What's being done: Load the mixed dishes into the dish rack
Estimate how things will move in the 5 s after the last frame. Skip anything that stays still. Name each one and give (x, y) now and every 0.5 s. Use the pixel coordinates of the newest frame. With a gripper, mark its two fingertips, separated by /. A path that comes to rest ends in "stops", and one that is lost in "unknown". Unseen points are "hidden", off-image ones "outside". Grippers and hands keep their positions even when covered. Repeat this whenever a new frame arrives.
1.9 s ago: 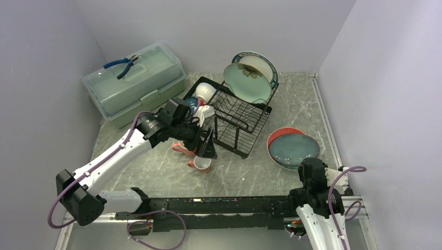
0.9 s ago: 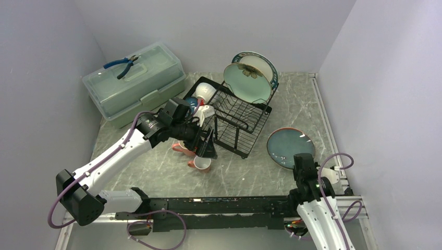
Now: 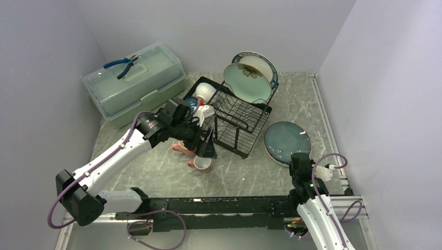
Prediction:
dark teal plate: (287, 143) (286, 141) (286, 138) (286, 135) (287, 133) (287, 132) (291, 125) (290, 142) (293, 146) (298, 142) (305, 134)
robot's left gripper: (205, 147)/(217, 156) (204, 147)/(216, 156) (204, 147)/(216, 156) (204, 147)/(216, 156) (204, 148)/(217, 156) (204, 148)/(217, 156) (204, 148)/(216, 156) (204, 148)/(216, 156) (204, 146)/(216, 155) (204, 145)/(217, 154) (208, 133)/(221, 141)
robot's right gripper: (295, 162)/(295, 163) (293, 159)/(293, 160) (292, 155)/(292, 158) (290, 152)/(290, 156) (290, 148)/(290, 154) (290, 152)/(290, 152) (295, 142)/(295, 143) (299, 157)/(299, 157) (303, 160)/(304, 161) (310, 157)/(310, 157) (317, 149)/(318, 150)

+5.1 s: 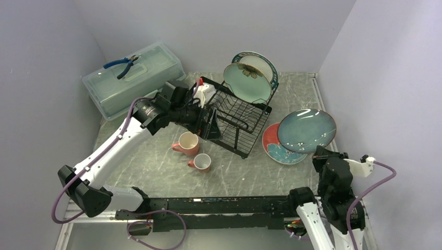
dark teal plate: (307, 131) (312, 119) (301, 110) (285, 105) (269, 100) (253, 95) (251, 95) (250, 98) (245, 103) (245, 106) (244, 108)
robot's left gripper: (210, 129)/(222, 137) (214, 121)/(226, 125) (218, 115)/(228, 116) (225, 108)/(232, 107) (230, 107)/(234, 104) (233, 106)/(234, 103) (233, 106)/(233, 106) (232, 108)/(232, 108) (228, 112)/(229, 112) (226, 115)/(226, 115) (224, 117)/(226, 116)
robot's right gripper: (320, 147)/(320, 147) (328, 136)/(328, 136) (322, 125)/(322, 126) (313, 121)/(313, 121) (294, 112)/(294, 112) (281, 101)/(281, 101) (278, 101)/(279, 102) (275, 99)/(279, 103) (269, 97)/(275, 102) (264, 100)/(267, 102) (264, 103)/(264, 103)

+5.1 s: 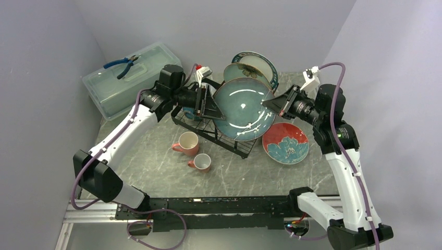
dark teal plate: (244, 109) (249, 96) (247, 89) (244, 84) (241, 84) (240, 89) (240, 92) stops
robot's left gripper: (223, 118)/(225, 117) (206, 112)/(214, 113) (193, 121)/(204, 124) (193, 129)/(204, 131) (193, 129)/(204, 131) (193, 128)/(204, 131) (194, 129)/(205, 131) (194, 130)/(205, 132) (194, 130)/(205, 132) (197, 132)/(208, 135) (201, 136)/(211, 141)
robot's right gripper: (264, 102)/(265, 102) (271, 84)/(271, 84) (268, 72)/(269, 72) (255, 74)/(255, 73) (252, 72)/(253, 71) (250, 77)/(250, 76) (250, 82)/(250, 81) (253, 78)/(262, 69) (275, 74)/(294, 66) (293, 116)/(309, 123) (287, 152)/(297, 164)

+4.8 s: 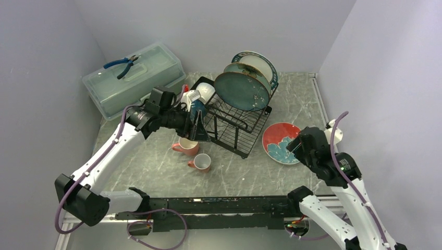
red plate with teal flower: (285, 143) (285, 143) (285, 143) (285, 143) (285, 143) (285, 143) (285, 142) (285, 141) (288, 141) (291, 141) (295, 142)
robot's left gripper: (200, 135)/(210, 139) (203, 138)/(212, 144) (205, 141)/(214, 147) stops
robot's right gripper: (291, 143)/(303, 154) (280, 157)/(287, 169) (279, 159)/(283, 171) (281, 153)/(282, 163) (279, 149)/(280, 159) (283, 157)/(285, 167) (282, 159)/(284, 169) (280, 153)/(280, 161) (282, 152)/(282, 159) (285, 152)/(285, 152) (297, 157)/(297, 157)

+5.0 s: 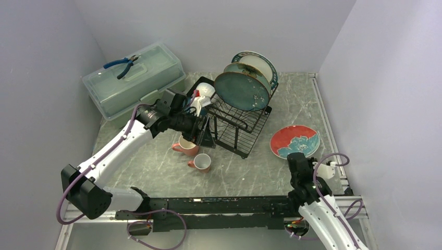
red plate with teal flower: (295, 142) (306, 129) (318, 115) (313, 106) (299, 108) (275, 112) (250, 113) (239, 109) (236, 108) stops
robot's left gripper: (205, 141)/(215, 146) (206, 138)/(216, 143) (202, 129)/(213, 133) (203, 121)/(213, 122) (207, 118)/(215, 117) (211, 119)/(217, 117) (213, 120)/(217, 117) (215, 118)/(216, 117) stops
robot's right gripper: (298, 157)/(298, 158) (311, 153)/(311, 153) (328, 133)/(328, 133) (337, 110)/(338, 110) (329, 111)/(329, 111) (306, 114)/(306, 114) (276, 106)/(276, 106) (265, 101)/(265, 101) (262, 100)/(263, 100) (257, 97)/(261, 98) (254, 98)/(259, 99)

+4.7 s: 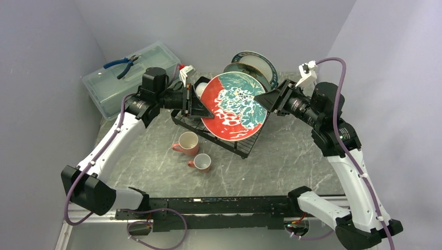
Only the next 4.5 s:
red plate with teal flower: (233, 106) (233, 108) (232, 108) (231, 107) (236, 103) (243, 95) (242, 89) (234, 94) (231, 96) (233, 98)
robot's left gripper: (213, 116)/(213, 116) (213, 117)/(213, 117) (212, 117)/(212, 117) (211, 116)/(211, 116) (208, 116)/(212, 115) (195, 112)/(205, 113) (187, 118)/(199, 120) stops
robot's right gripper: (255, 97)/(260, 98) (255, 99)/(261, 100) (252, 105)/(258, 106) (250, 104)/(251, 105) (254, 103)/(254, 103) (263, 88)/(264, 87) (260, 79)/(260, 78) (247, 87)/(247, 87) (245, 88)/(246, 87) (245, 91)/(245, 90)

